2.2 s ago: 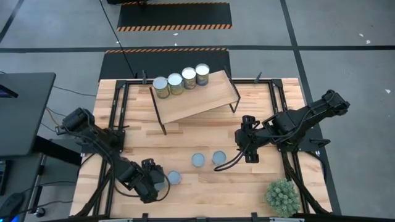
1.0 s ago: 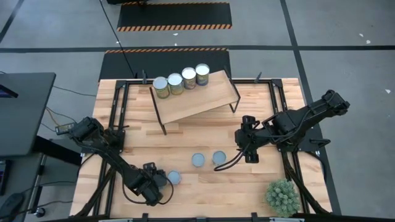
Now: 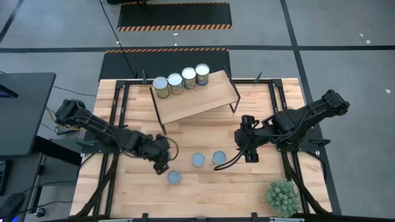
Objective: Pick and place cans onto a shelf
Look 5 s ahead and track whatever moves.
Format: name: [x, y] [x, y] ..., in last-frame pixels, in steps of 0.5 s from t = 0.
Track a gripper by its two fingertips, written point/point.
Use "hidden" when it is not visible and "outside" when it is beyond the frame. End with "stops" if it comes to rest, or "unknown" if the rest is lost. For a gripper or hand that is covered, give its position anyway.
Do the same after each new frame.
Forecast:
robot's left gripper: [161, 153]/[166, 163] [172, 121]/[179, 131] [168, 105]/[175, 115] [163, 106]/[171, 113] [164, 104]/[174, 113] [169, 94]/[179, 105] [176, 112]/[179, 127] [170, 113]/[173, 128] [171, 106]/[176, 119] [168, 109]/[173, 122] [169, 112]/[174, 125]
robot's right gripper: [237, 149]/[236, 136] [236, 149]/[235, 135] [235, 149]/[235, 135] [235, 148]/[235, 135] [235, 148]/[235, 135] [235, 149]/[234, 135] [237, 149]/[236, 136] [233, 151]/[232, 137] [229, 151]/[229, 137] stops

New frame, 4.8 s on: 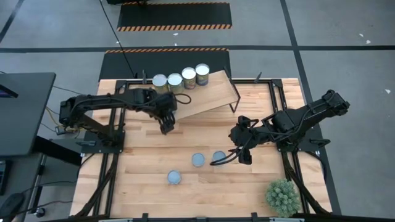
robot's left gripper: [167, 113]/[172, 125] [174, 113]/[178, 127] [171, 143]/[175, 158] [170, 162]/[174, 177] [175, 169]/[178, 185] [174, 170]/[178, 186] [173, 169]/[178, 184] [173, 172]/[178, 186] [174, 174]/[177, 185] [179, 145]/[185, 155] [185, 111]/[191, 120]

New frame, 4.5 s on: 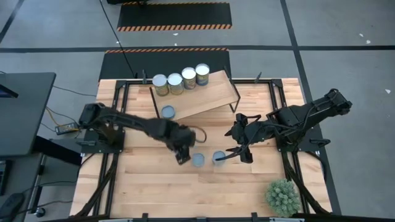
robot's left gripper: [179, 145]/[185, 155] [185, 111]/[191, 120] [183, 98]/[189, 107] [181, 98]/[187, 107] [181, 103]/[185, 113] [182, 102]/[186, 113] [180, 101]/[185, 112] [179, 102]/[184, 113] [179, 100]/[184, 112] [187, 100]/[192, 111] [190, 100]/[197, 110]
robot's right gripper: [226, 150]/[225, 136] [224, 146]/[224, 132] [223, 143]/[223, 129] stops

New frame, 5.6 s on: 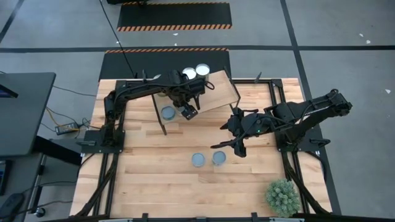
robot's left gripper: [178, 102]/[186, 112] [178, 103]/[186, 113] [177, 101]/[186, 114] [179, 98]/[188, 111] [184, 86]/[194, 100] [184, 86]/[195, 99] [186, 87]/[197, 100] [193, 94]/[204, 109] [182, 112]/[192, 131] [179, 137]/[184, 157] [165, 144]/[172, 158]
robot's right gripper: [220, 143]/[221, 129] [220, 143]/[221, 129] [220, 143]/[221, 129] [220, 143]/[221, 129] [220, 143]/[221, 129] [220, 143]/[220, 129] [219, 143]/[219, 129] [215, 142]/[215, 128] [209, 139]/[209, 125] [210, 154]/[209, 142] [199, 161]/[200, 148]

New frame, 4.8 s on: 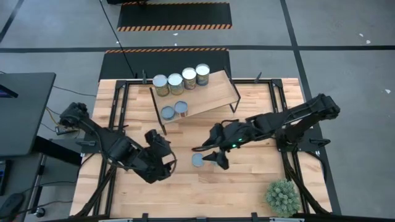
small can with pale label: [197, 160] [197, 160] [197, 160] [197, 160] hidden hidden hidden hidden hidden hidden [197, 103]
robot's left gripper: [171, 143]/[177, 160] [161, 143]/[168, 155] [156, 144]/[162, 153] [155, 143]/[161, 151] [155, 143]/[161, 151] [155, 144]/[161, 151] [155, 144]/[161, 152] [154, 143]/[160, 151] [154, 143]/[160, 151] [155, 140]/[161, 147] [155, 138]/[162, 145]
robot's right gripper: [203, 159]/[203, 146] [197, 161]/[198, 149] [193, 162]/[193, 148] [196, 165]/[194, 150] [196, 167]/[195, 153] [198, 169]/[196, 155] [200, 162]/[198, 150] [198, 134]/[198, 121] [199, 116]/[199, 104] [196, 108]/[196, 96] [196, 110]/[195, 98]

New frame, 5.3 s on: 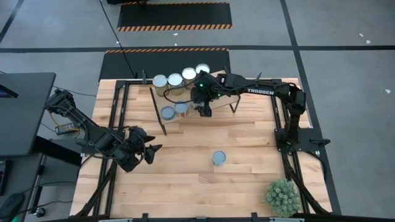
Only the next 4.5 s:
robot's right gripper: [195, 109]/[195, 95] [193, 108]/[193, 92] [186, 112]/[186, 95] [186, 110]/[186, 94] [192, 113]/[193, 97] [207, 108]/[207, 97] [205, 103]/[206, 94] [203, 105]/[202, 97] [201, 107]/[200, 99] [207, 116]/[206, 107]

